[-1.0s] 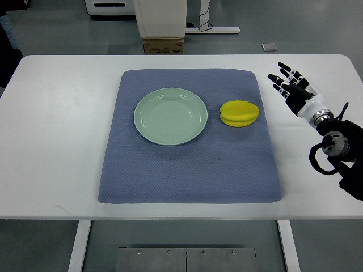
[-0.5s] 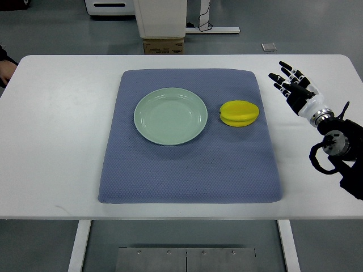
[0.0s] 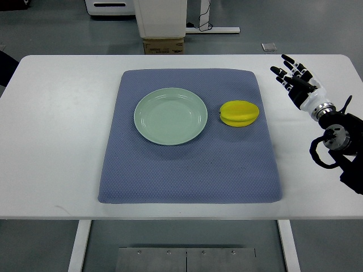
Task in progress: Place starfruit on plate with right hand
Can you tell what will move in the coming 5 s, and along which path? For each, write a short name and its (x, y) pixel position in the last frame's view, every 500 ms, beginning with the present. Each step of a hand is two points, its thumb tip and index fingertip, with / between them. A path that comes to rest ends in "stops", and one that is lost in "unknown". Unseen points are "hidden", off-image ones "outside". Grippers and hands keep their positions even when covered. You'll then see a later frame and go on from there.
yellow starfruit: (239, 113) (239, 113) (239, 113) (239, 113) (239, 113) (239, 113) (239, 113) (239, 112) (238, 108) (237, 98) (235, 83)
white plastic bin: (161, 15) (161, 15) (161, 15) (161, 15) (161, 15) (161, 15) (161, 15) (160, 16) (157, 18) (167, 23) (170, 18)
black and white robot hand: (271, 68)/(282, 56) (269, 66)/(280, 51) (251, 91)/(257, 67) (237, 111)/(237, 80) (235, 116)/(233, 87) (233, 121)/(229, 93) (230, 124)/(226, 98) (228, 118)/(225, 97) (227, 114)/(224, 92) (226, 104)/(223, 82) (224, 88)/(221, 66)
human hand: outside outside outside outside outside outside outside outside (112, 5)/(119, 11) (134, 2)/(133, 7) outside

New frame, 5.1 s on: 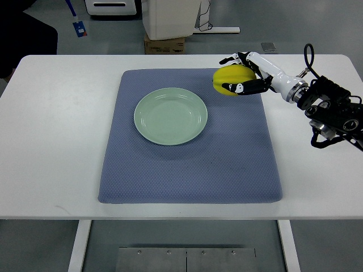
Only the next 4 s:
yellow starfruit: (234, 80) (227, 69) (213, 67) (180, 78) (174, 87) (177, 97) (176, 109) stops
black and white robot hand: (223, 85)/(220, 63) (216, 75)/(212, 52) (201, 73)/(197, 49) (170, 85)/(164, 61) (162, 93)/(157, 71) (166, 103)/(162, 81) (169, 114)/(161, 85) (177, 88)/(174, 54) (232, 51)/(239, 19)
human hand: outside outside (34, 49)/(34, 58) (46, 24)/(54, 31) (43, 31)/(49, 40) (43, 26)/(49, 35) (47, 6)/(52, 15) (91, 0)/(96, 4) (110, 2)/(114, 6)

